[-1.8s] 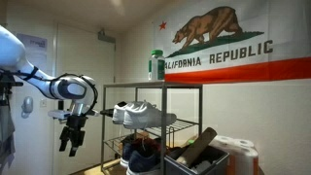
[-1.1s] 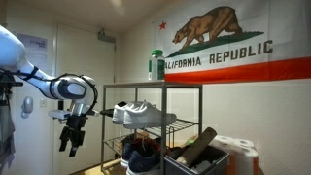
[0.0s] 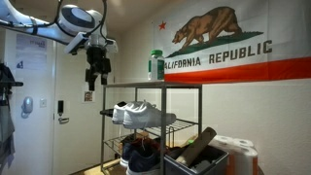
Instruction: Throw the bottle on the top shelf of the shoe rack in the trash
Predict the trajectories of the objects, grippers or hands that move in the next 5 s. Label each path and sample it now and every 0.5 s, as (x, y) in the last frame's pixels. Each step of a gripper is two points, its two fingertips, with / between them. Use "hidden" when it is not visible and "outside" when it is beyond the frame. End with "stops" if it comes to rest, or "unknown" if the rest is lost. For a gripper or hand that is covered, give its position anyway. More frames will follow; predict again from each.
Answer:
gripper: (104, 86)/(92, 91) (108, 84)/(96, 89) (125, 64)/(114, 73) (149, 54)/(137, 65) (155, 50)/(141, 58) (155, 42)/(142, 51) (161, 45)/(148, 53) (163, 49)/(150, 56) stops

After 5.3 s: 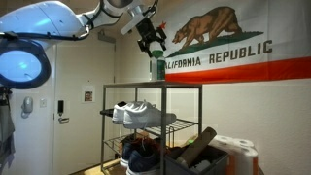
clear plastic bottle with green cap: (157, 66) (162, 66) (162, 66) (162, 66) (163, 66) (165, 66) (168, 60) (170, 50) (171, 40) (179, 42) (189, 48)
gripper: (165, 50)/(152, 57) (165, 52)/(155, 57) (168, 51)/(155, 58) (169, 50)/(156, 57) (169, 53)/(156, 59) (170, 53)/(158, 59) (169, 52)/(160, 58) (169, 43)/(159, 50) (169, 23)/(159, 33) (182, 8)/(170, 22) (194, 19)/(180, 31)

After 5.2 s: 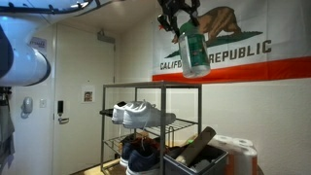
clear plastic bottle with green cap: (193, 51) (200, 71) (205, 88) (208, 103) (217, 108) (215, 103) (211, 100) (211, 102) (205, 108) (201, 114) (199, 122)
gripper: (197, 27)/(182, 38) (205, 48)/(189, 56) (211, 67)/(194, 73) (212, 83)/(196, 88) (222, 89)/(207, 94) (220, 86)/(205, 89) (219, 83)/(204, 84) (220, 86)/(206, 85) (216, 94)/(202, 91) (213, 100)/(200, 96) (211, 106)/(198, 101)

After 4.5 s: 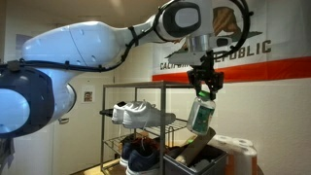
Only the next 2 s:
clear plastic bottle with green cap: (201, 114) (199, 121) (198, 134) (199, 153) (199, 153)
gripper: (213, 100)/(200, 96) (211, 105)/(198, 101) (212, 109)/(195, 102) (213, 108)/(194, 101) (204, 93)/(185, 91)

